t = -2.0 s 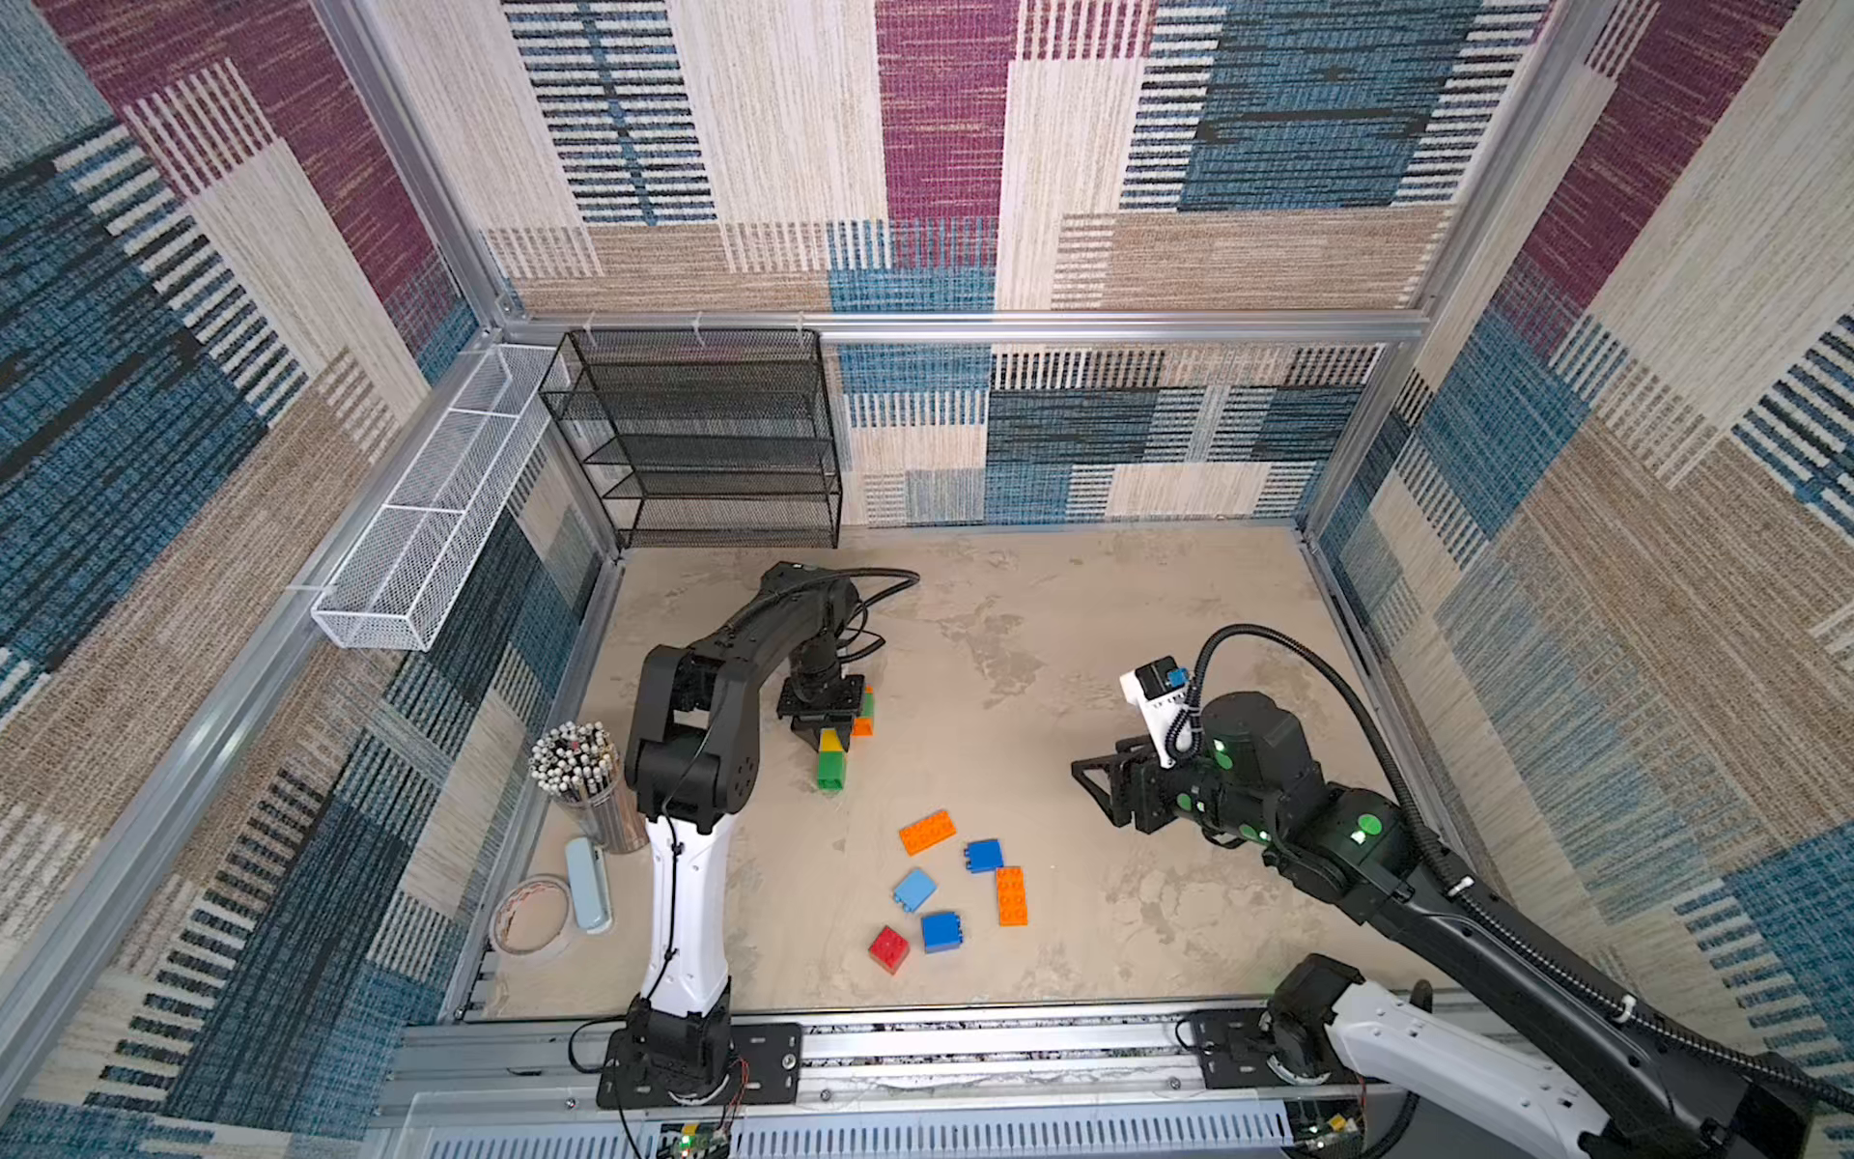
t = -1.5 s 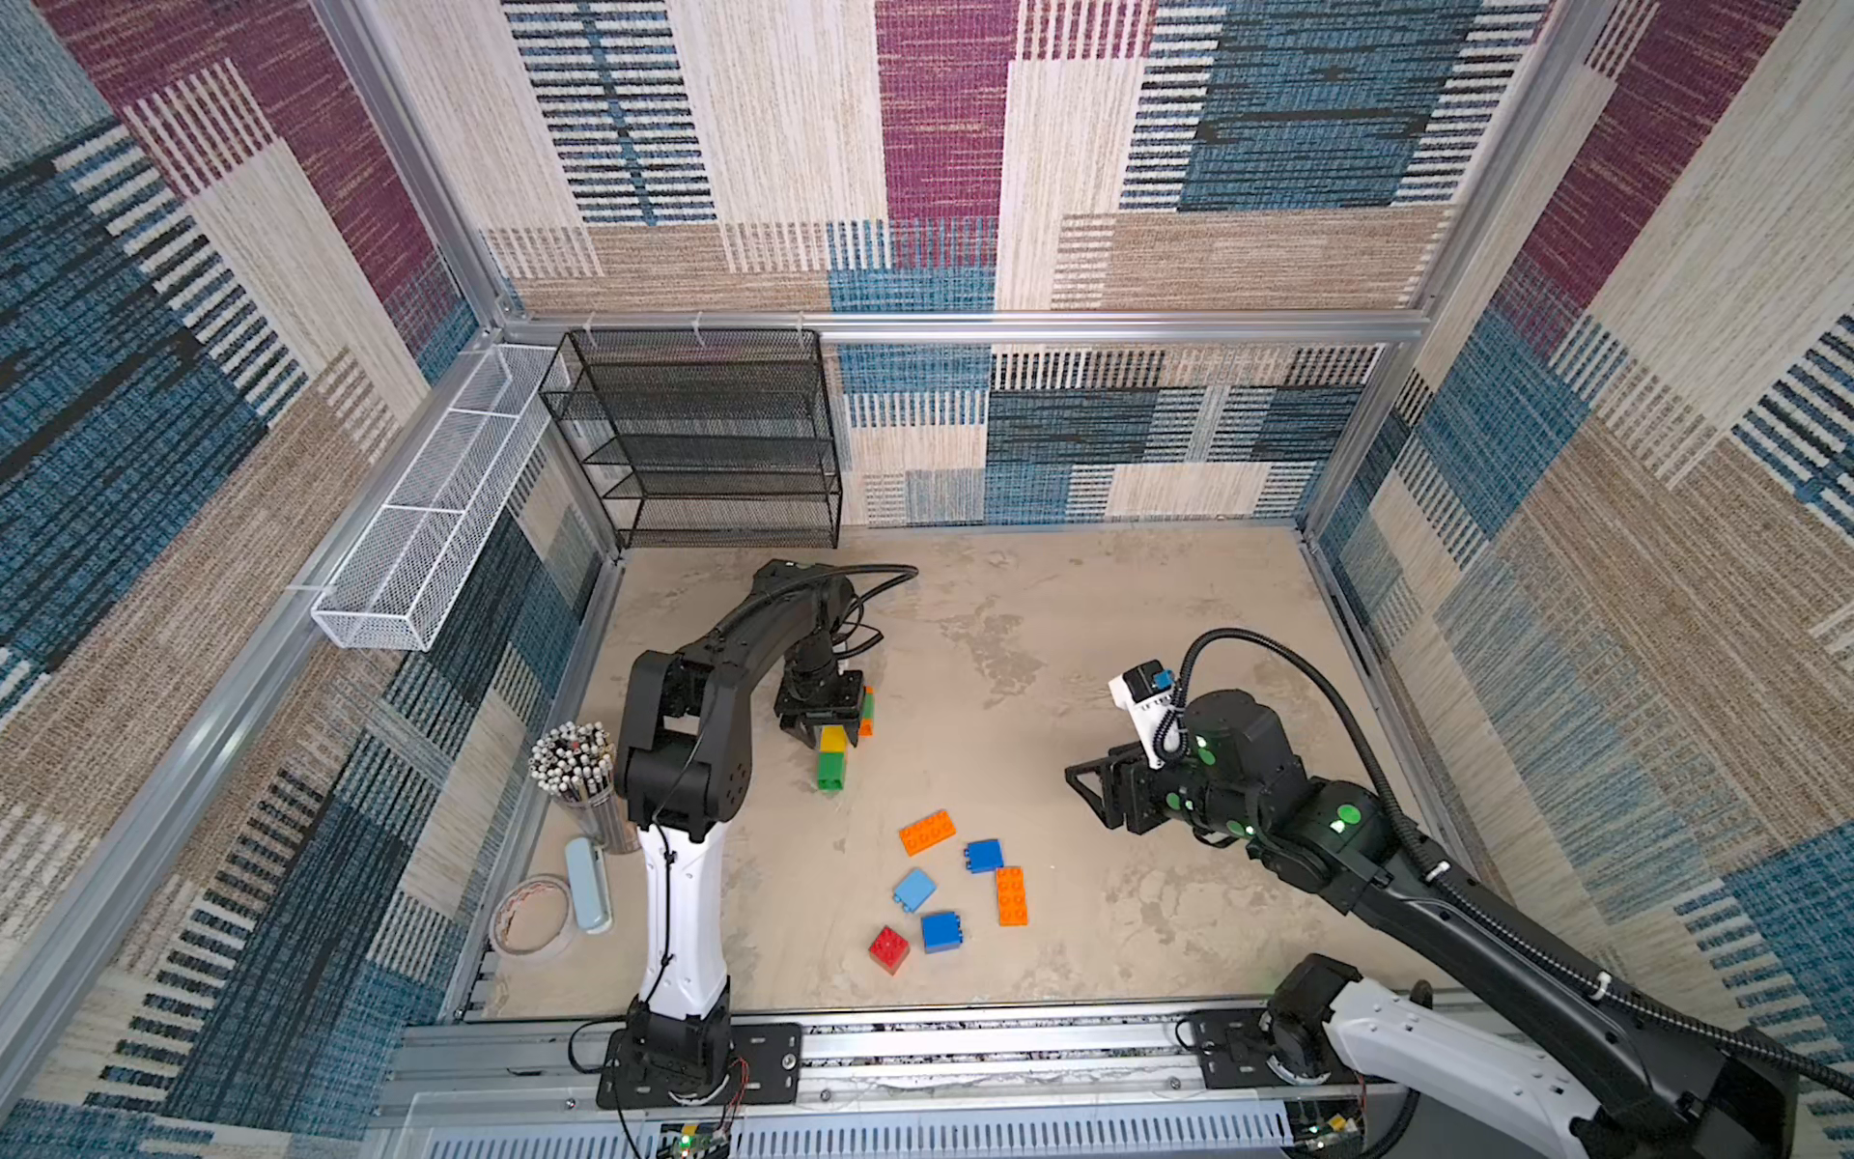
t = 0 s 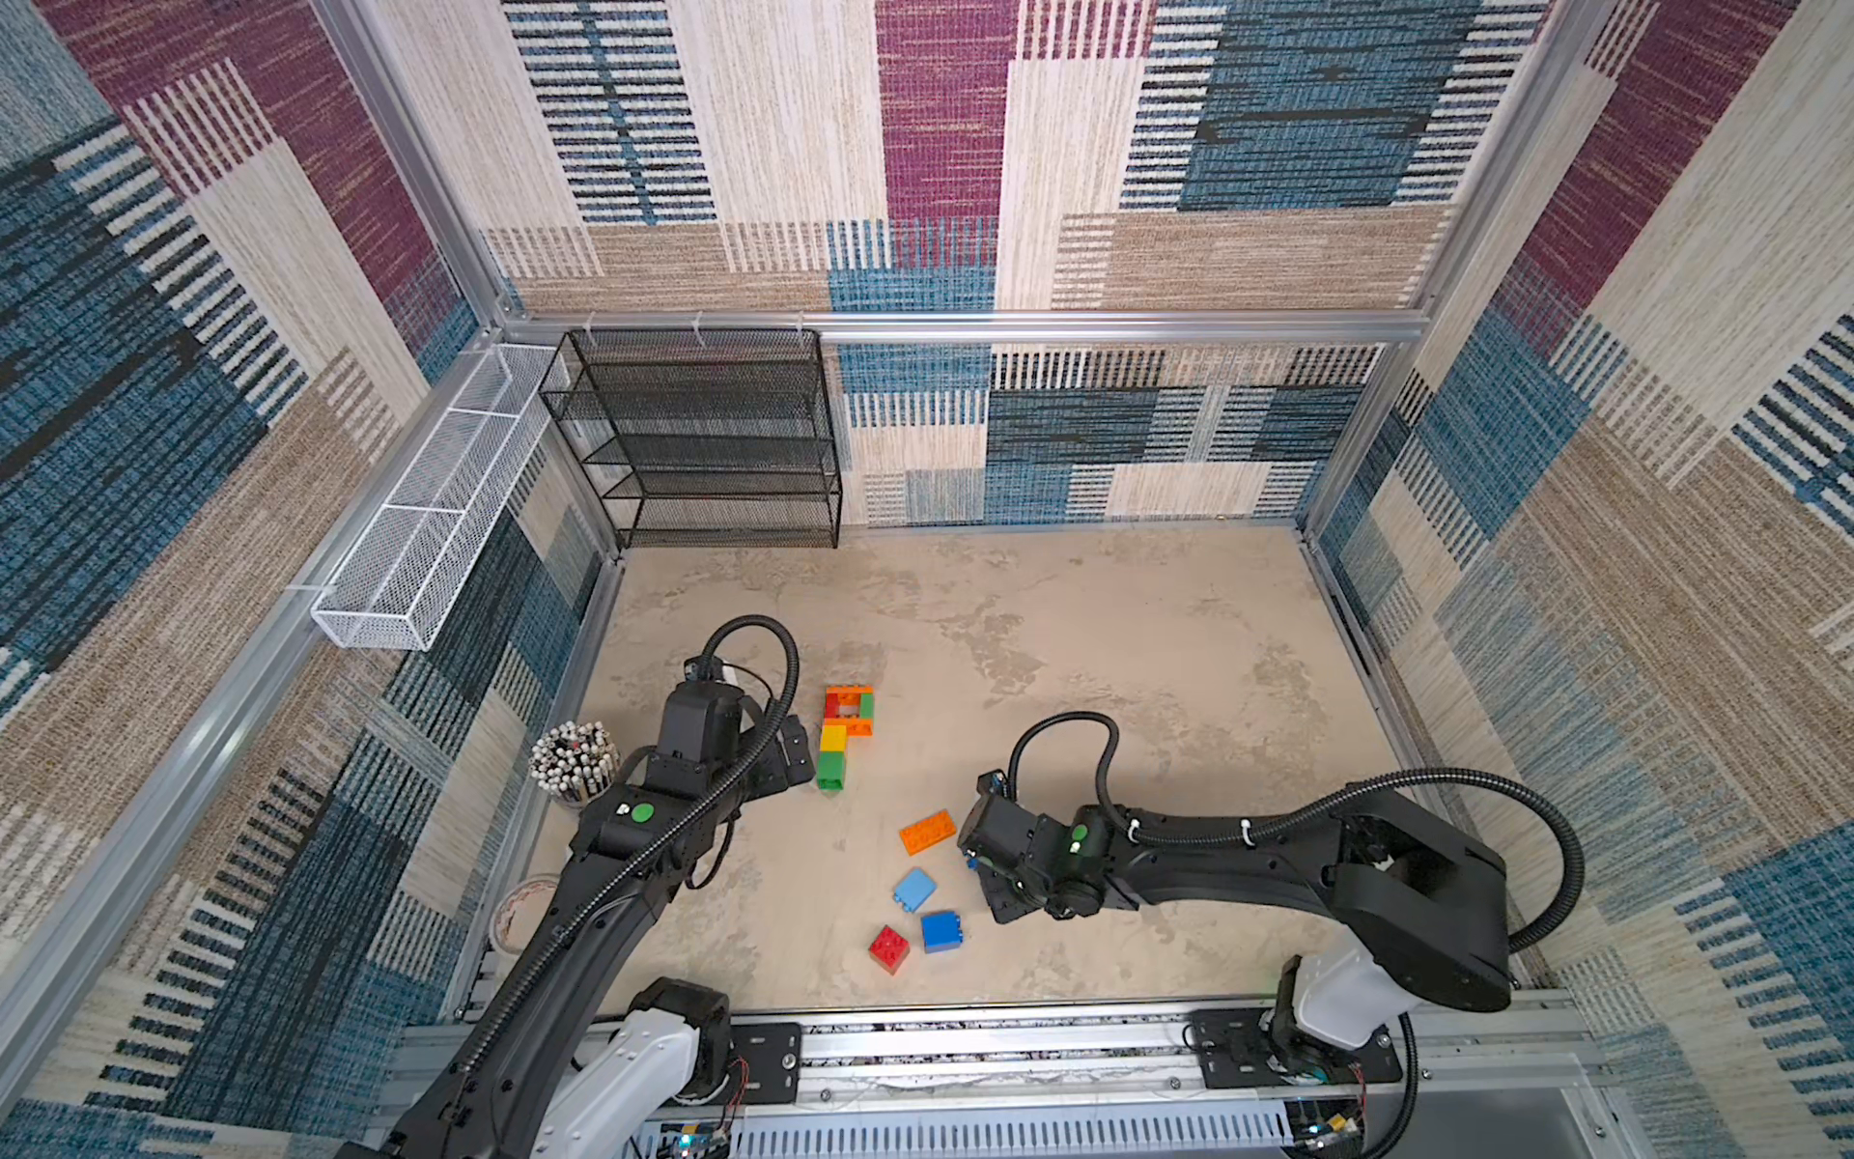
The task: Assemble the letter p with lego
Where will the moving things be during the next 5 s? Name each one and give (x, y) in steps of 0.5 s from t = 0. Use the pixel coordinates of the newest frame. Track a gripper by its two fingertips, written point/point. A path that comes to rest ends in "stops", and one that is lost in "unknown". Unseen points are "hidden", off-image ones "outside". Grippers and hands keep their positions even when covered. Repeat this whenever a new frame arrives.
robot's left gripper: (725, 756)/(803, 734) (723, 756)/(801, 733) (718, 755)/(798, 732) (718, 755)/(798, 732) (730, 767)/(806, 744) (735, 786)/(809, 761) stops
robot's right gripper: (997, 885)/(1018, 876) (997, 883)/(1024, 867) (997, 886)/(1034, 865) (1008, 887)/(1030, 873) (1014, 773)/(1034, 757) (982, 762)/(987, 739) (985, 778)/(993, 729) (1002, 760)/(1012, 715) (995, 832)/(1003, 783) (991, 866)/(992, 817) (984, 869)/(984, 821)

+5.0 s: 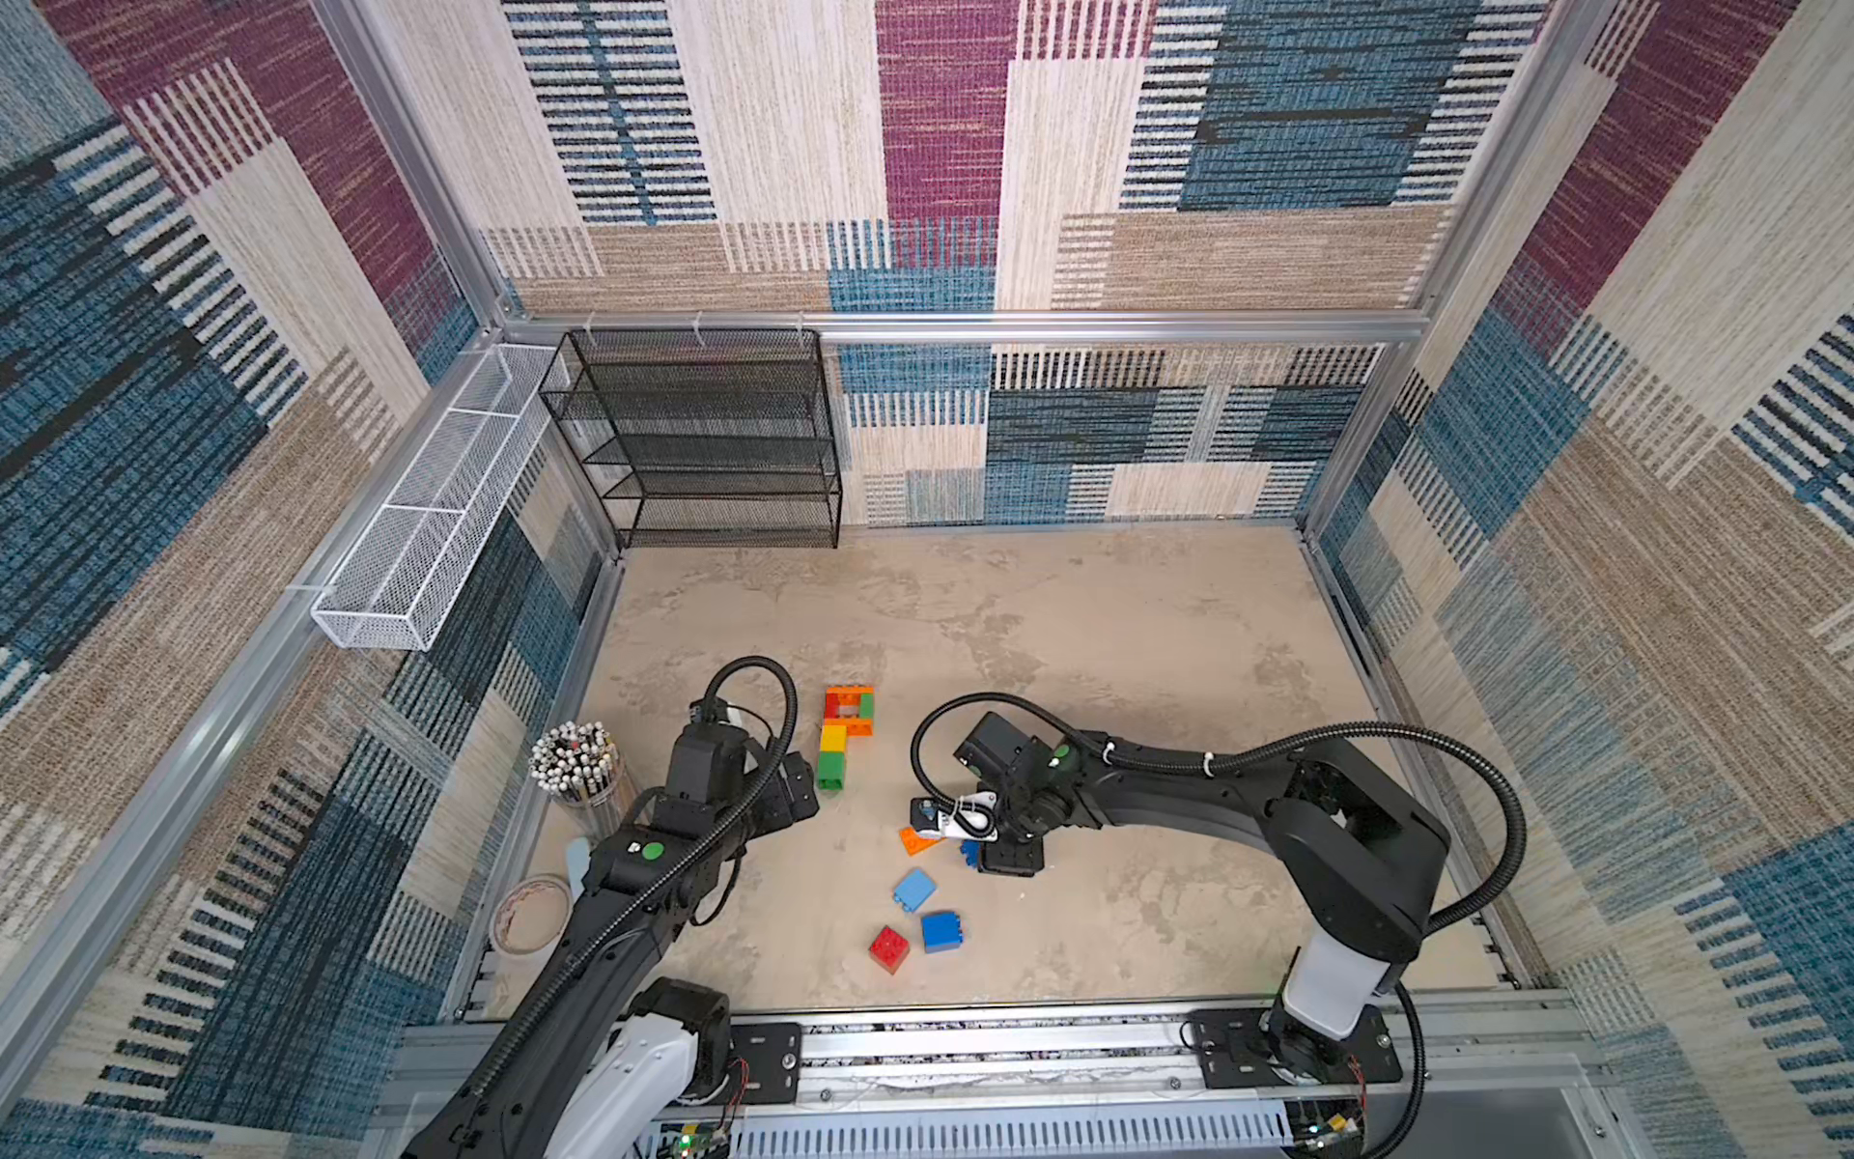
small dark blue lego brick: (979, 849) (975, 823) (971, 797) (964, 778) (949, 782) (944, 780) (934, 778) (897, 770) (873, 765) hidden hidden
robot's left gripper: (735, 794)/(808, 770) (736, 797)/(809, 772) (796, 788)/(850, 772) (886, 789)/(922, 783) (913, 782)/(936, 778) (924, 780)/(937, 778) (927, 778)/(935, 777) (880, 766)/(891, 764) (863, 774)/(874, 771) (867, 771)/(879, 769) (930, 748)/(942, 749)
robot's right gripper: (984, 869)/(984, 821) (983, 865)/(982, 837) (983, 820)/(986, 791) (966, 792)/(970, 763) (948, 797)/(951, 767) (941, 792)/(944, 762) (938, 788)/(942, 757) (987, 758)/(1012, 705) (992, 769)/(1023, 706) (979, 750)/(1011, 689) (1016, 698)/(1076, 648)

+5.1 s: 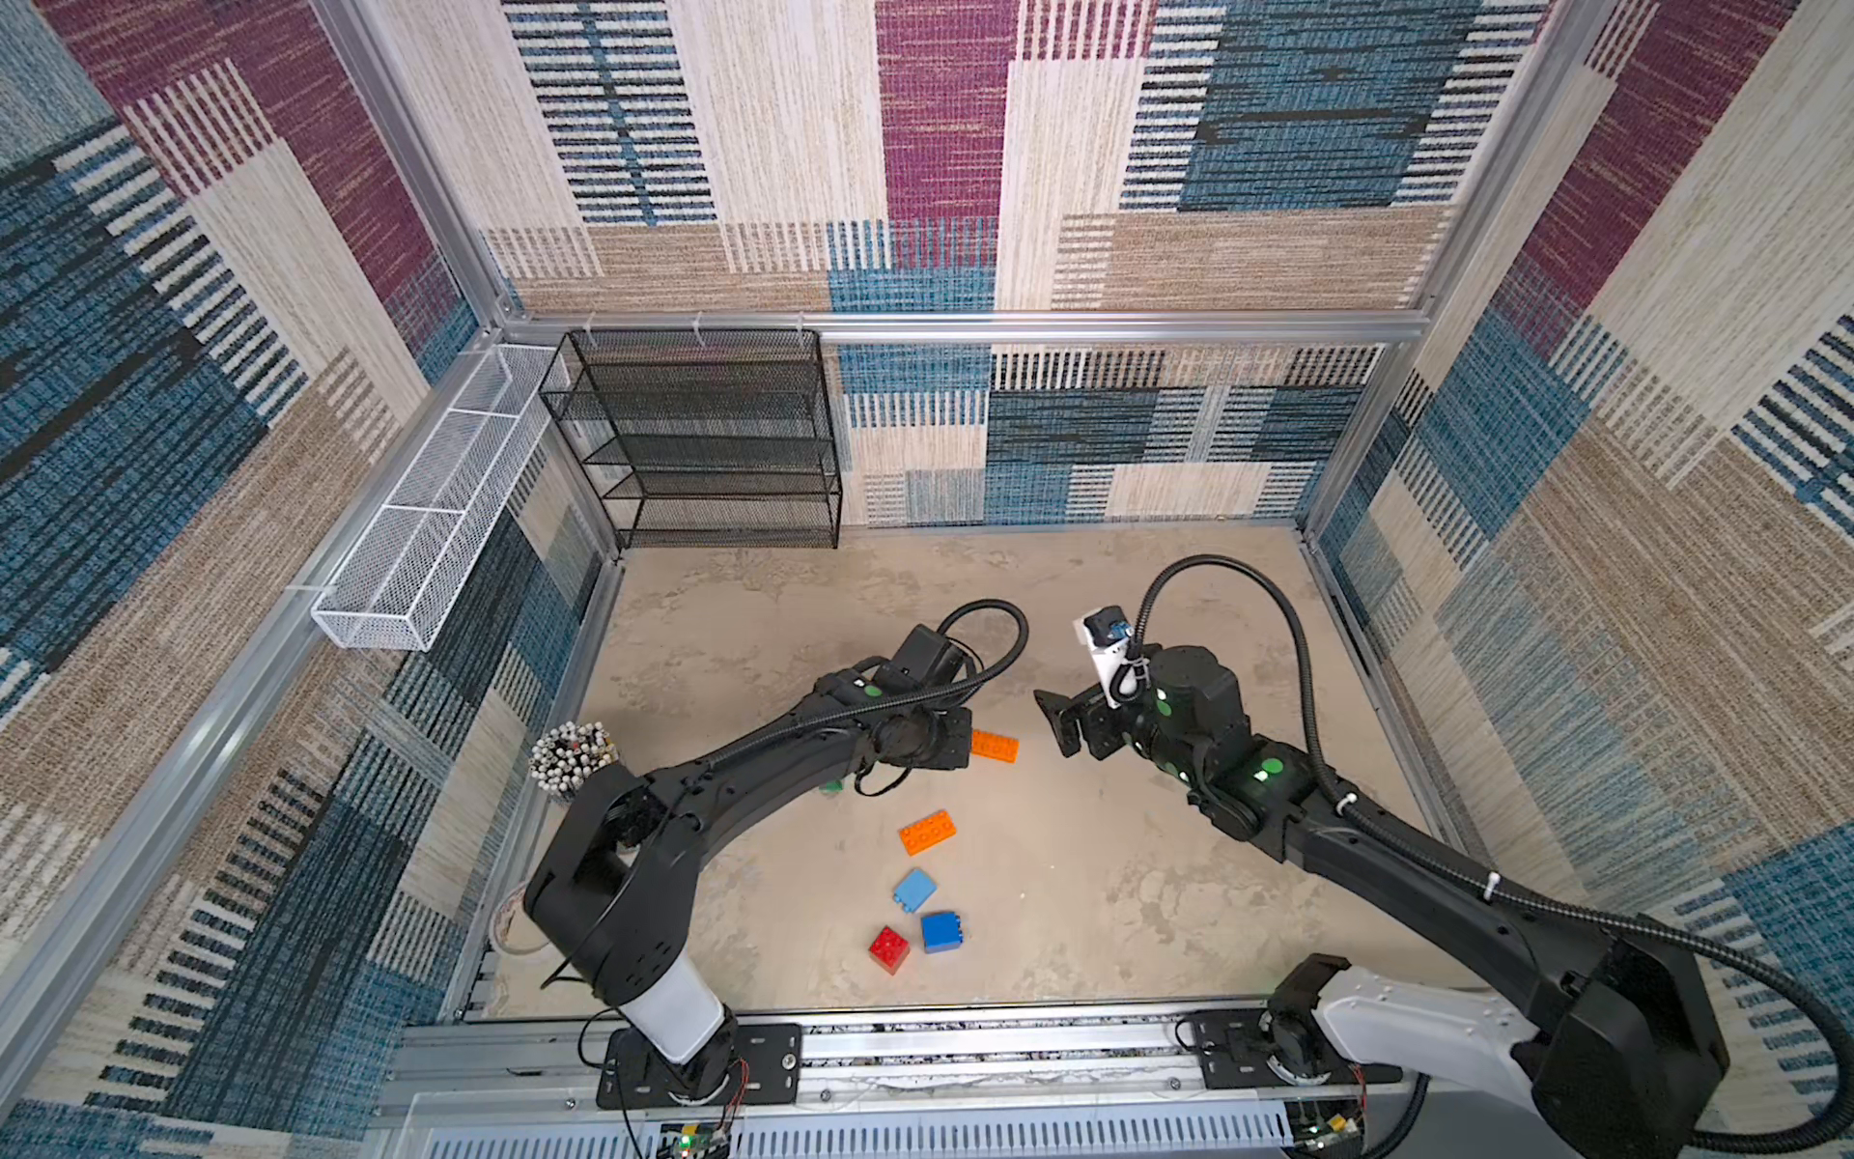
robot's left gripper: (947, 745)/(959, 746) (974, 734)/(986, 736) (969, 735)/(981, 738) (973, 731)/(985, 734) (971, 728)/(982, 732) (941, 743)/(953, 746) (930, 737)/(967, 745) (787, 764)/(850, 762) (712, 781)/(781, 767) stops
robot's right gripper: (1036, 694)/(1103, 655) (1105, 713)/(1173, 709) (1112, 718)/(1178, 716) (1110, 720)/(1175, 717) (1134, 708)/(1201, 711) (1122, 721)/(1188, 722) (1100, 734)/(1164, 729) (990, 830)/(1038, 801) (919, 894)/(959, 856) (920, 911)/(956, 867) (893, 889)/(928, 841)

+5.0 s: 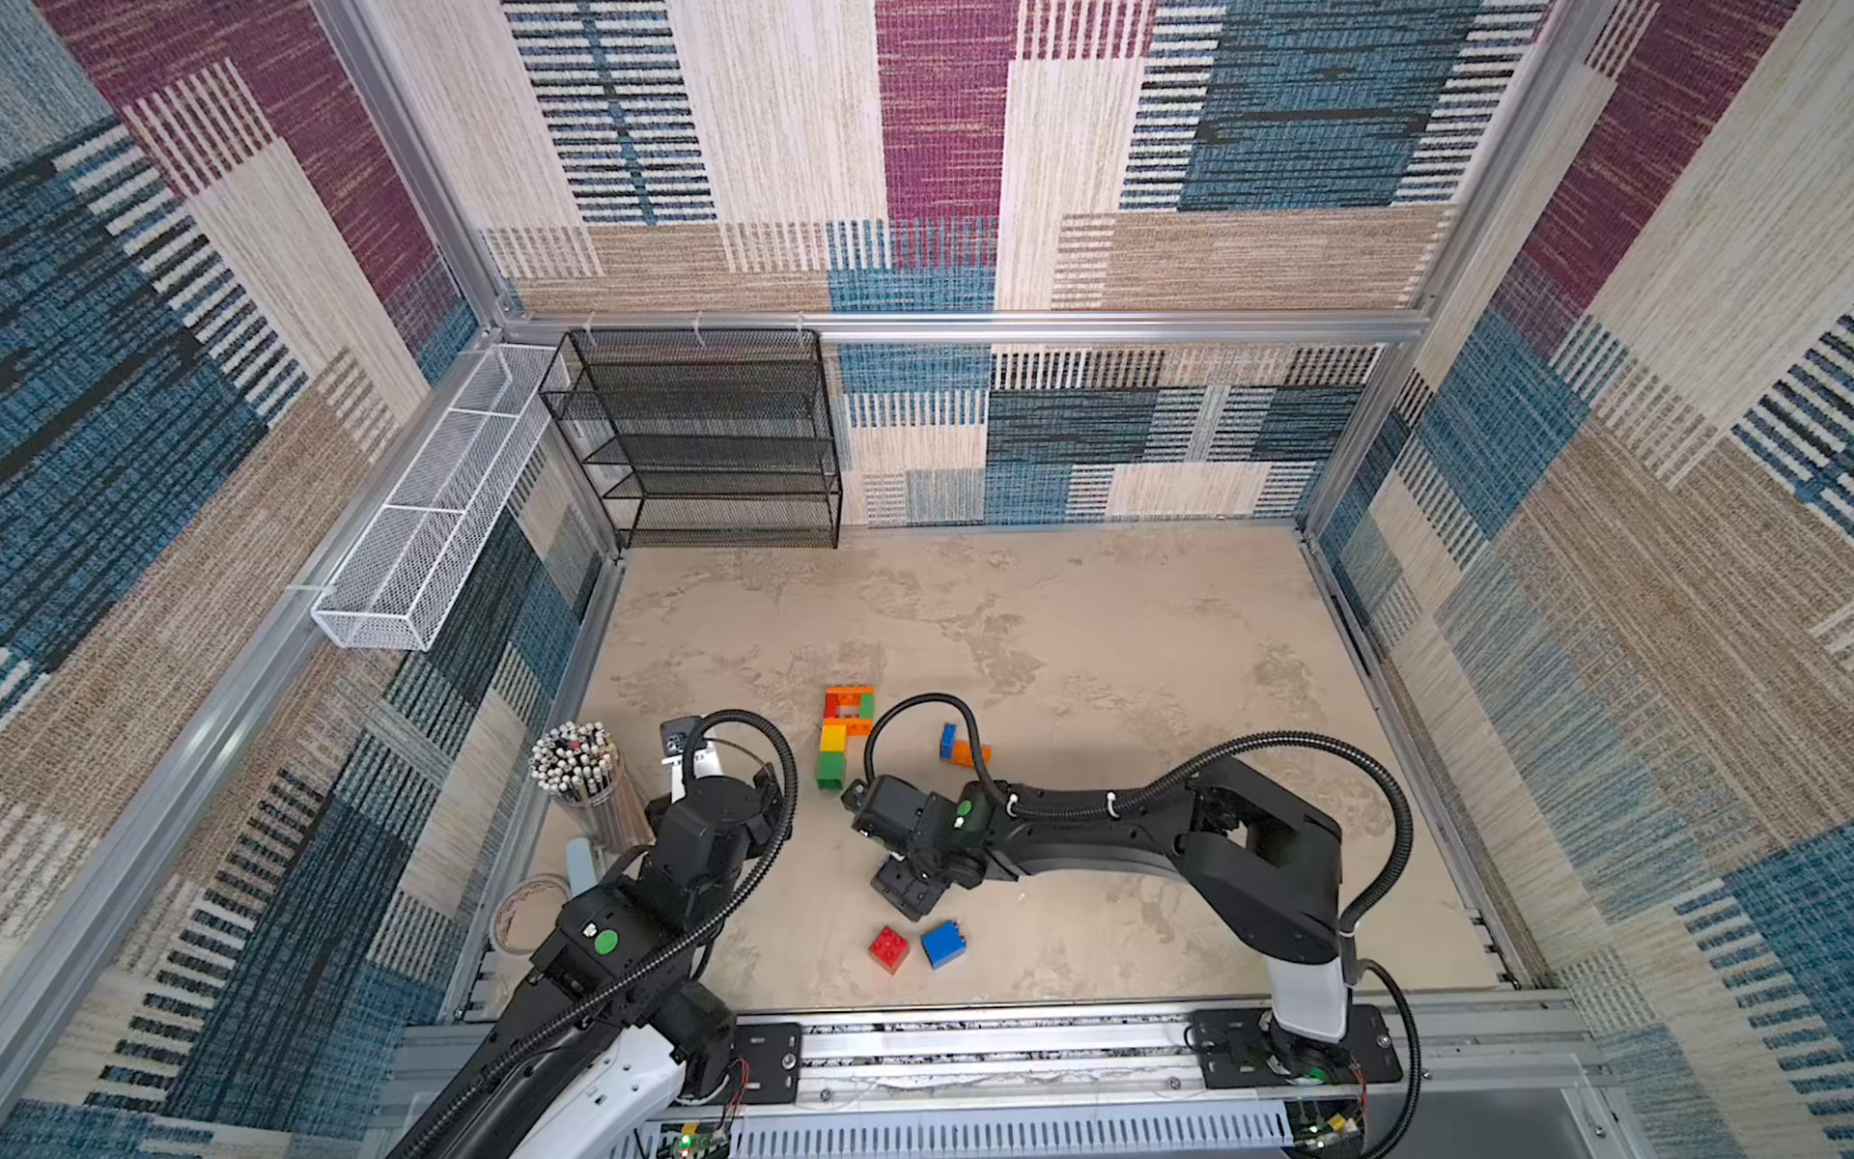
small light blue lego brick: hidden hidden (898, 881) (896, 879) (928, 850) (954, 788) (954, 771) hidden hidden hidden hidden
robot's left gripper: (700, 785)/(771, 769) (699, 787)/(770, 771) (702, 788)/(771, 772) (703, 789)/(773, 772) (721, 790)/(786, 775) (864, 778)/(907, 776) (914, 783)/(943, 785) (928, 779)/(945, 780) (937, 764)/(943, 764) (966, 741)/(978, 743) (976, 737)/(987, 739)
robot's right gripper: (893, 889)/(928, 841) (898, 891)/(923, 851) (898, 898)/(916, 861) (895, 894)/(911, 856) (927, 878)/(939, 851) (948, 792)/(965, 767) (943, 789)/(959, 762) (936, 797)/(951, 769) (947, 796)/(977, 749) (1074, 746)/(1137, 729) (1162, 742)/(1216, 751)

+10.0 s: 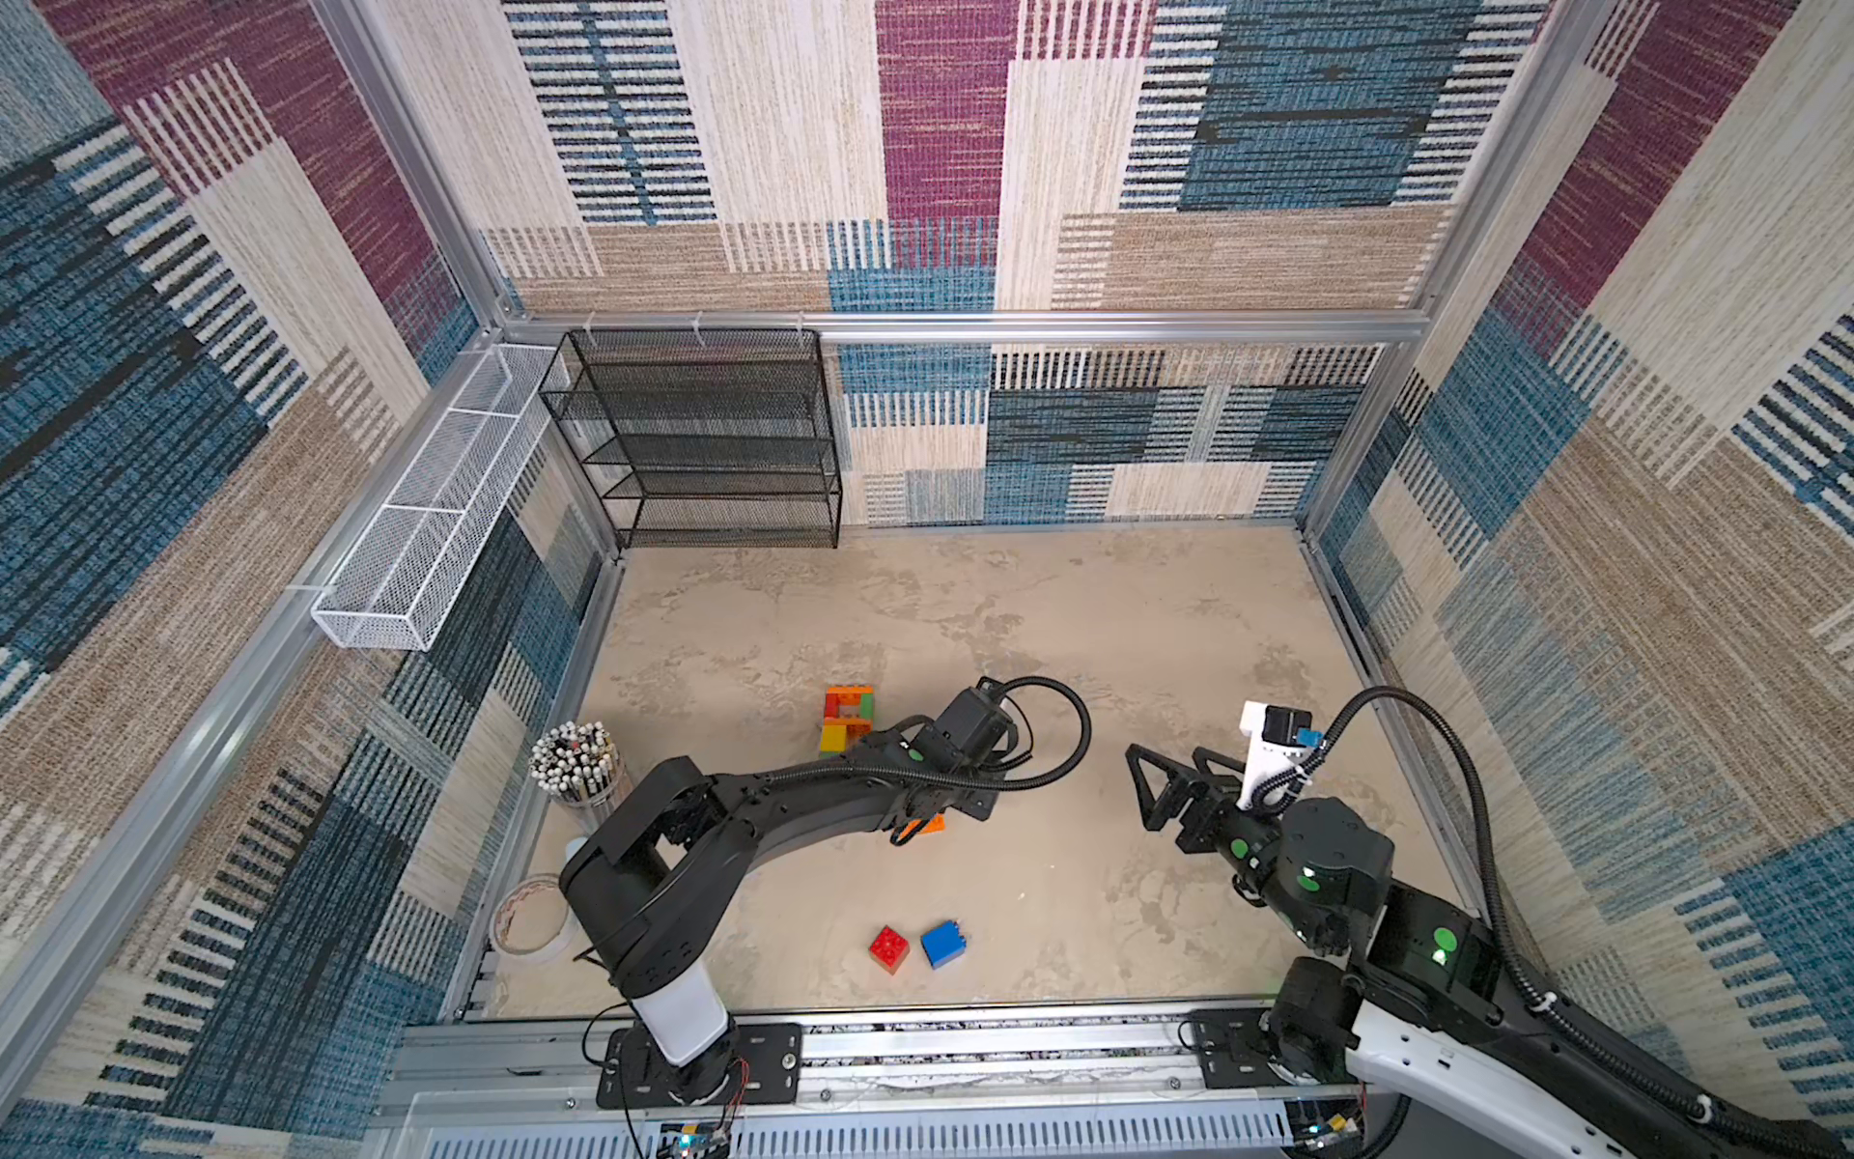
robot's left gripper: (972, 770)/(982, 775) (974, 763)/(984, 768) (964, 760)/(974, 763) (971, 762)/(981, 765) (971, 761)/(981, 764) (968, 761)/(978, 764) (968, 762)/(979, 764) (969, 775)/(980, 777) (961, 776)/(989, 781) (811, 732)/(863, 727) (689, 781)/(768, 760)
robot's right gripper: (1129, 750)/(1192, 753) (1129, 750)/(1192, 753) (1124, 752)/(1187, 754) (1125, 751)/(1188, 754) (1126, 751)/(1189, 753) (1129, 747)/(1193, 750) (1151, 735)/(1216, 740) (1149, 735)/(1217, 738) (1130, 738)/(1205, 731) (998, 793)/(1045, 733) (925, 830)/(932, 771)

